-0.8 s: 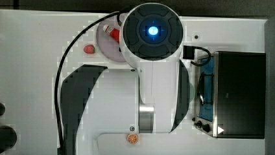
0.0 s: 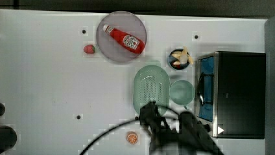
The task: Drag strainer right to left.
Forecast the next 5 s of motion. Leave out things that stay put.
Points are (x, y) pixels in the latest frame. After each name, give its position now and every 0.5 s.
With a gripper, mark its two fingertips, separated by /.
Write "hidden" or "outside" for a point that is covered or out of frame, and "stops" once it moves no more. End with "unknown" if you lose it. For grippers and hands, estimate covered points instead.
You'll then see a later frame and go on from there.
green oval strainer: (152, 91) (152, 91) (150, 91) (147, 92) (144, 92) (136, 92) (124, 92) (111, 90) (101, 90) (91, 88) (81, 88)
gripper: (173, 134)/(152, 107) (155, 113)/(145, 93) (143, 106)/(139, 88) (142, 101)/(140, 83) (134, 106)/(133, 89) (123, 105)/(122, 88) (111, 102)/(110, 85) (102, 101)/(102, 84) (89, 101)/(88, 83) (78, 98)/(78, 81) (66, 100)/(67, 83)

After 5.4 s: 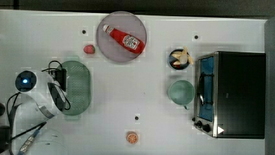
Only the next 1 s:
green oval strainer: (73, 88) (70, 89) (67, 90)
gripper: (60, 95)/(60, 78) (54, 100)/(55, 83) (67, 109)/(65, 92)

